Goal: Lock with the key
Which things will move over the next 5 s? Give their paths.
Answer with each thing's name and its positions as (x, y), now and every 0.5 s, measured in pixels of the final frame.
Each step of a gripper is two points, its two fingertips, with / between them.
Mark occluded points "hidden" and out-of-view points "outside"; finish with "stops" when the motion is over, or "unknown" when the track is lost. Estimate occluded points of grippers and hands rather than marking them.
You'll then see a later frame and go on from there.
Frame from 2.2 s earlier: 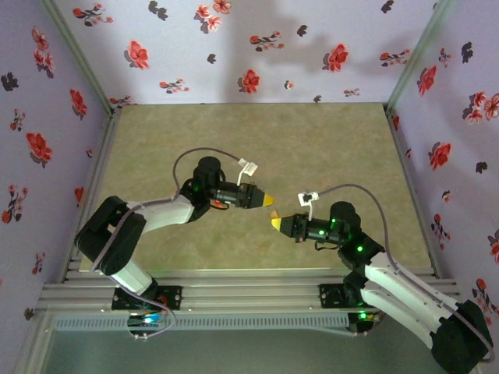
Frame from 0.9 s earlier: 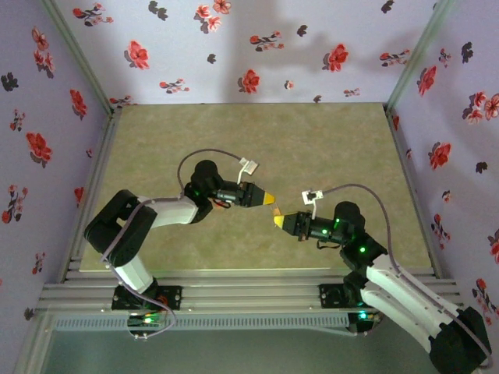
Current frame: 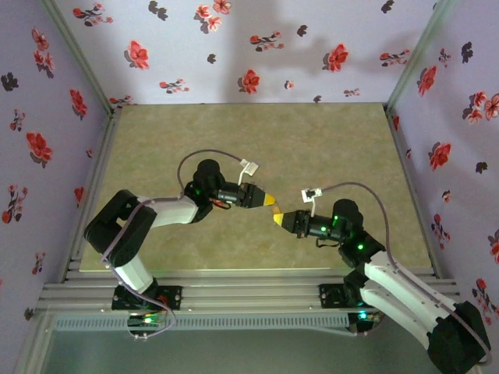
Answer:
small brass padlock: (275, 208) (275, 209) (274, 208) (274, 205) (274, 200) (273, 199) (273, 198) (271, 198) (270, 197) stops
small silver key: (277, 219) (276, 220) (275, 219) (274, 216) (274, 211) (275, 209) (276, 208) (275, 207) stops
robot's left gripper: (275, 201)/(275, 201) (275, 202)/(275, 203) (274, 202)/(274, 202) (275, 200)/(275, 200) (275, 194)/(275, 194) (275, 191)/(275, 191) (275, 192)/(275, 192) (267, 189)/(267, 189) stops
robot's right gripper: (276, 216)/(276, 216) (276, 217)/(276, 217) (274, 216)/(274, 216) (275, 213)/(275, 213) (273, 205)/(273, 205) (274, 203)/(274, 203) (278, 207)/(278, 206) (279, 205)/(284, 204) (285, 208)/(294, 212) (282, 207)/(287, 209) (274, 204)/(279, 206)

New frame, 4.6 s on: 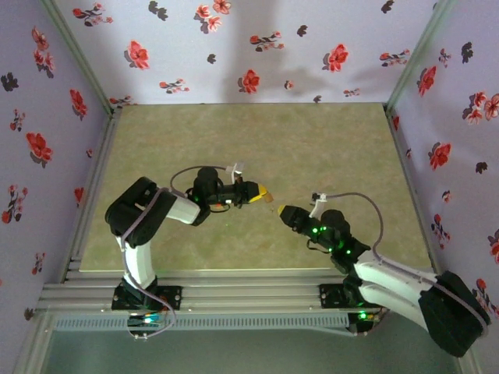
small brass padlock: (267, 196) (267, 196) (267, 195) (267, 195) (267, 195) (268, 196) (268, 198) (269, 199) (267, 201) (263, 197) (259, 191)
small silver key: (272, 206) (272, 205) (271, 204) (271, 203) (271, 203) (272, 204) (273, 206) (274, 207) (272, 210) (271, 213) (278, 217)
robot's left gripper: (266, 191)/(266, 191) (266, 190)/(266, 190) (266, 190)/(267, 190) (266, 190)/(266, 190) (266, 190)/(266, 190) (266, 189)/(266, 189) (267, 191)/(267, 191) (266, 193)/(266, 193) (264, 195)/(264, 195) (263, 195)/(263, 195) (255, 184)/(255, 184)
robot's right gripper: (280, 207)/(285, 210) (274, 203)/(277, 205) (272, 201)/(274, 202) (271, 201)/(274, 202) (270, 201)/(272, 202) (271, 201)/(271, 201) (274, 203)/(274, 203) (275, 206)/(275, 206) (272, 209)/(272, 209) (272, 211)/(272, 211) (278, 219)/(278, 219)

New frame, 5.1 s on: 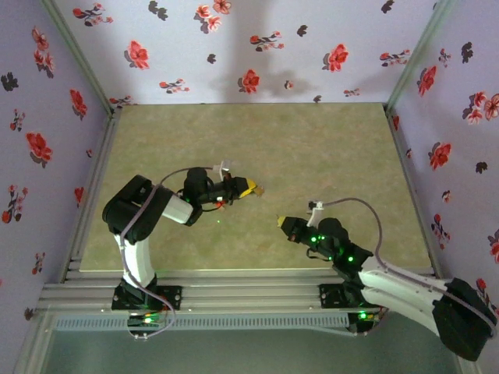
small brass padlock: (258, 190) (264, 199) (271, 200) (276, 197) (279, 195) stops
small silver key: (279, 218) (289, 213) (301, 208) (305, 212) (306, 213) (306, 214) (306, 215) (306, 217) (304, 218) hidden hidden
robot's left gripper: (255, 185)/(255, 184) (262, 193)/(262, 193) (269, 196)/(269, 196) (275, 190)/(275, 190) (279, 189)/(279, 189) (280, 188)/(280, 188) (277, 190)/(280, 190) (271, 186)/(279, 185) (245, 173)/(262, 174) (206, 191)/(233, 193) (187, 190)/(215, 188)
robot's right gripper: (281, 219)/(281, 219) (291, 213)/(291, 213) (303, 209)/(303, 209) (308, 213)/(308, 213) (308, 214)/(308, 214) (307, 215)/(307, 215) (307, 216)/(307, 216) (307, 217)/(307, 217) (306, 220)/(306, 220) (299, 213)/(299, 213) (290, 198)/(290, 198)

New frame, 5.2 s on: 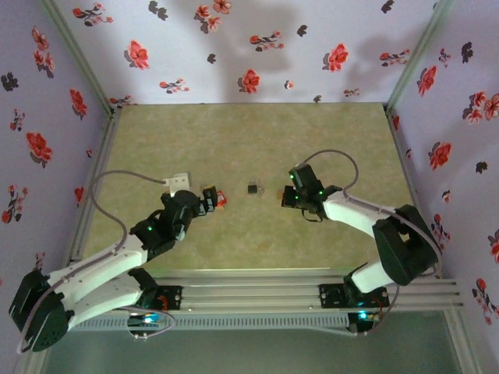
robot's left gripper: (181, 190)/(210, 187) (179, 190)/(208, 187) (180, 191)/(208, 188) (180, 192)/(208, 188) (179, 192)/(208, 188) (174, 193)/(202, 186) (155, 199)/(181, 186) (150, 201)/(175, 187) stops
robot's right gripper: (289, 196)/(289, 196) (287, 192)/(287, 192) (287, 190)/(287, 190) (286, 190)/(287, 190) (283, 187)/(293, 189) (261, 190)/(287, 187) (232, 194)/(259, 186) (213, 198)/(237, 190) (213, 203)/(232, 196) (213, 205)/(226, 199) (214, 204)/(223, 200)

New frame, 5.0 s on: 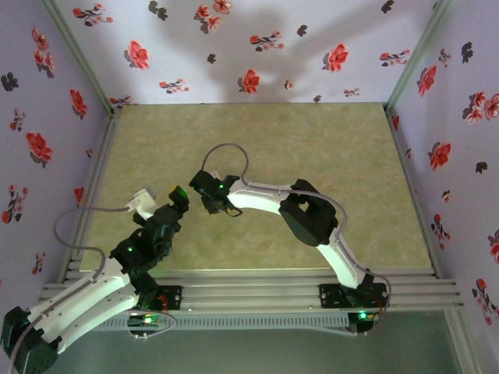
robot's left gripper: (149, 202)/(174, 187) (149, 202)/(174, 187) (154, 201)/(180, 188) (168, 200)/(194, 191) (193, 194)/(214, 189) (206, 193)/(219, 187) (219, 194)/(227, 188) (225, 196)/(230, 189) stops
robot's right gripper: (214, 204)/(223, 200) (214, 204)/(223, 200) (224, 207)/(233, 203) (230, 206)/(239, 203) (231, 212)/(240, 209) (234, 216)/(242, 212) (232, 217)/(240, 214) (230, 216)/(237, 213) (230, 217)/(238, 214) (234, 217)/(242, 213) (235, 218)/(243, 215)

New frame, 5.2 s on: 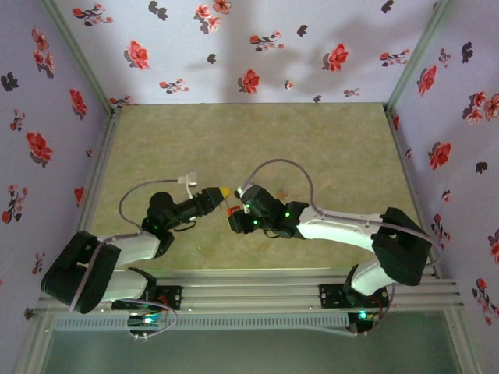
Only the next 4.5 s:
robot's left gripper: (226, 194)/(229, 190) (226, 194)/(229, 190) (226, 193)/(229, 190) (226, 193)/(229, 190) (226, 193)/(229, 190) (227, 192)/(230, 189) (230, 191)/(233, 188) (233, 194)/(237, 191) (236, 196)/(241, 194) (239, 197)/(241, 196)

